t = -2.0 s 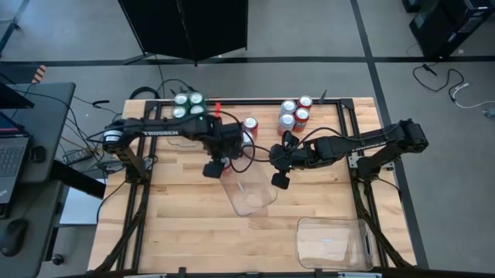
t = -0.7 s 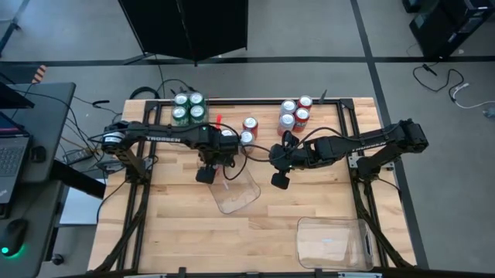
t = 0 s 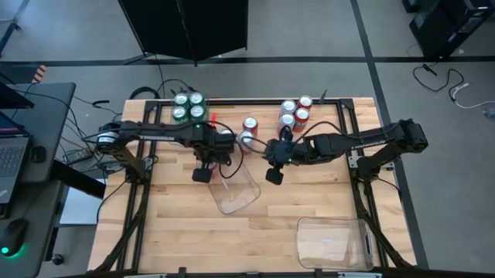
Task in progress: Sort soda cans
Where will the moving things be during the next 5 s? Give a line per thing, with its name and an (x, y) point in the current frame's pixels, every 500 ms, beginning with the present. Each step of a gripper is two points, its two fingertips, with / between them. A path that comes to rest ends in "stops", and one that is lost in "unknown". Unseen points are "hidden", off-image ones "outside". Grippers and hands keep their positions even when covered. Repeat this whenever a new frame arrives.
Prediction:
red soda can: (251, 128) (251, 128) (251, 128) (251, 128) (250, 128) (250, 127) (251, 127) (252, 127) (250, 138) (242, 161) (235, 162)
robot's left gripper: (212, 155)/(208, 173) (218, 152)/(214, 172) (214, 157)/(209, 177) (204, 154)/(199, 175) (204, 153)/(199, 174) (204, 153)/(199, 174) (203, 153)/(199, 174) (204, 150)/(200, 171) (204, 148)/(201, 169) (209, 153)/(208, 168) (211, 160)/(210, 167)
robot's right gripper: (262, 157)/(263, 154) (252, 134)/(256, 127) (246, 124)/(257, 114) (242, 128)/(254, 118) (243, 125)/(253, 118) (242, 126)/(253, 118) (246, 126)/(256, 119) (248, 119)/(258, 110) (246, 145)/(253, 134) (239, 163)/(246, 151) (234, 162)/(241, 150)

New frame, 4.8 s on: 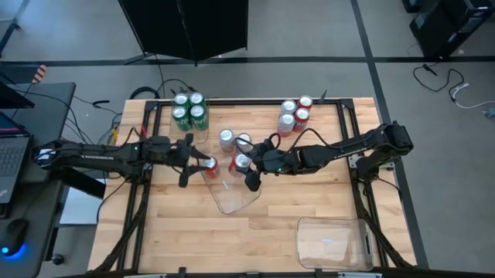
red soda can: (240, 165) (229, 158) (224, 160) (225, 158) stops
robot's right gripper: (237, 166)/(243, 154) (226, 160)/(233, 148) (220, 161)/(227, 149) (220, 159)/(228, 148) (219, 161)/(228, 145) (226, 152)/(235, 134) (276, 132)/(285, 120) (294, 124)/(303, 113) (297, 121)/(307, 112) (296, 120)/(306, 112) (292, 114)/(303, 106)

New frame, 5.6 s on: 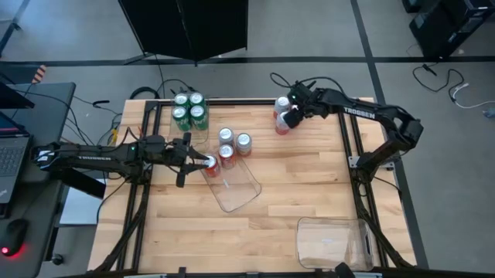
clear plastic tray: (230, 179) (230, 179) (230, 179) (230, 179) (230, 179) (230, 179) (230, 179) (230, 179) (234, 177) (237, 175) (240, 173)
red soda can: (296, 117) (296, 116) (296, 116) (296, 117) (296, 120) (297, 132) (273, 150) (242, 163) (238, 164) (240, 163) (242, 162)
robot's right gripper: (295, 116)/(302, 111) (299, 112)/(302, 110) (292, 119)/(299, 107) (295, 116)/(300, 101) (293, 122)/(298, 109) (299, 137)/(302, 124) (275, 148)/(279, 134) (239, 167)/(241, 151) (238, 167)/(239, 152) (239, 167)/(241, 152) (240, 167)/(245, 151)

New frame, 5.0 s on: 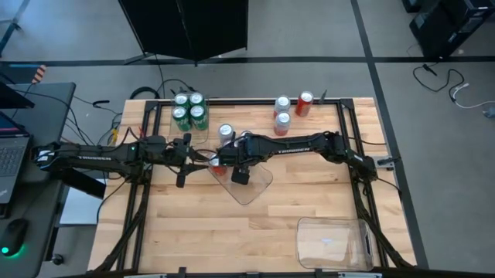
red soda can: (305, 103) (305, 103) (305, 103) (305, 103) (305, 103) (305, 103) (305, 103) (305, 107) (301, 107) (275, 127) (246, 153)
robot's right gripper: (240, 167)/(245, 151) (239, 162)/(244, 143) (258, 131)/(265, 117) (293, 102)/(297, 97) (301, 97)/(307, 94) (299, 94)/(313, 88) (297, 101)/(310, 95) (298, 104)/(308, 98) (294, 105)/(304, 96) (280, 131)/(288, 118) (241, 165)/(245, 150)

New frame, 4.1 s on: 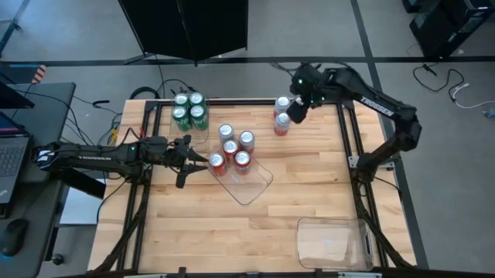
red soda can: (299, 107) (269, 132) (240, 158) (230, 168) stops
silver soda can: (247, 141) hidden hidden hidden (248, 140) (248, 140) (248, 140) (248, 140) (248, 140) (251, 144) (258, 155)
robot's right gripper: (294, 109)/(303, 99) (272, 139)/(279, 126) (236, 167)/(240, 152) (229, 174)/(232, 160) (227, 175)/(230, 161) (225, 177)/(229, 157) (235, 144)/(239, 127) (245, 138)/(247, 122) (248, 144)/(250, 130) (251, 143)/(252, 130) (261, 162)/(262, 147)

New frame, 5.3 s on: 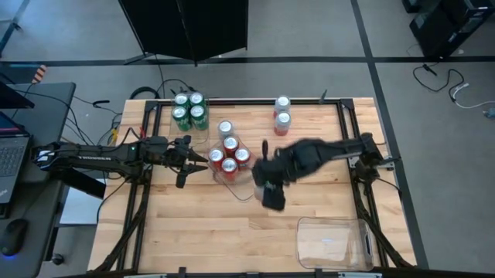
clear plastic tray: (334, 243) (334, 243) (339, 240) (338, 240) (338, 240) (333, 238) (314, 230) (294, 222) (288, 218) (290, 215) (293, 213)
silver soda can: (264, 188) (288, 232) hidden hidden hidden hidden hidden (268, 217) (271, 218) (278, 221) (284, 223)
robot's right gripper: (267, 193)/(270, 177) (288, 238)/(296, 223) (302, 245)/(313, 232) (305, 245)/(316, 233) (300, 230)/(308, 215) (318, 240)/(325, 225) (305, 234)/(311, 220) (263, 209)/(269, 196) (297, 215)/(305, 202) (304, 215)/(315, 206) (306, 213)/(318, 205)

